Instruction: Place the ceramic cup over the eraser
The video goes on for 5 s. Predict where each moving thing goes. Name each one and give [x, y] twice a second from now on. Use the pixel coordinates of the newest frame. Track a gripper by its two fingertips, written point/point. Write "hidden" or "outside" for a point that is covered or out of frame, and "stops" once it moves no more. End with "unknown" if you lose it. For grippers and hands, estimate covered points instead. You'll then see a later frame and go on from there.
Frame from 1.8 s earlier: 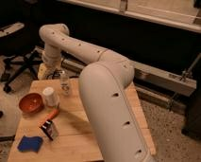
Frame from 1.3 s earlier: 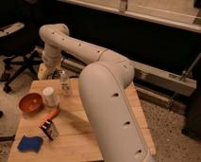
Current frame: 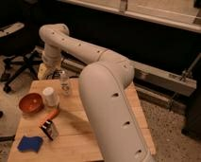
white cup: [51, 97] [51, 97] [51, 97] [51, 97] [51, 97] [52, 97] [52, 97] [52, 98] [49, 94] [45, 94] [42, 95]
robot's right gripper: [39, 80]/[56, 70] [33, 84]/[48, 71] [33, 90]/[47, 76] [36, 97]/[49, 82] [38, 100]/[51, 85] [40, 100]/[51, 86] [41, 101]/[51, 89] [45, 98]/[48, 94] [45, 91]/[46, 90] [40, 87]/[41, 86] [38, 90]/[39, 89]

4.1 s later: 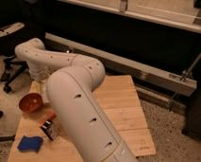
white cup: [48, 93] [45, 94] [41, 95] [41, 98] [41, 102] [40, 106] [39, 111] [39, 116] [41, 118] [44, 120] [45, 120]
robot's right gripper: [44, 90]/[45, 89] [39, 88]/[40, 87] [38, 90]/[39, 89] [38, 93]/[39, 92] [37, 96]/[38, 95] [39, 101]/[40, 99] [37, 105]/[38, 103] [35, 110]/[36, 109] [38, 112]/[39, 111] [41, 114]/[42, 112] [42, 115]/[43, 113]

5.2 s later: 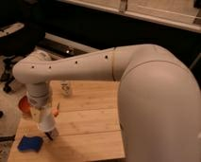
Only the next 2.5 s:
white cup: [46, 121] [47, 123] [49, 124] [53, 124] [52, 122] [52, 121]
robot's right gripper: [42, 115]/[43, 113] [43, 116]/[44, 115] [46, 119]/[46, 117] [46, 123]/[51, 114] [41, 127]/[53, 106] [40, 126]/[52, 105]

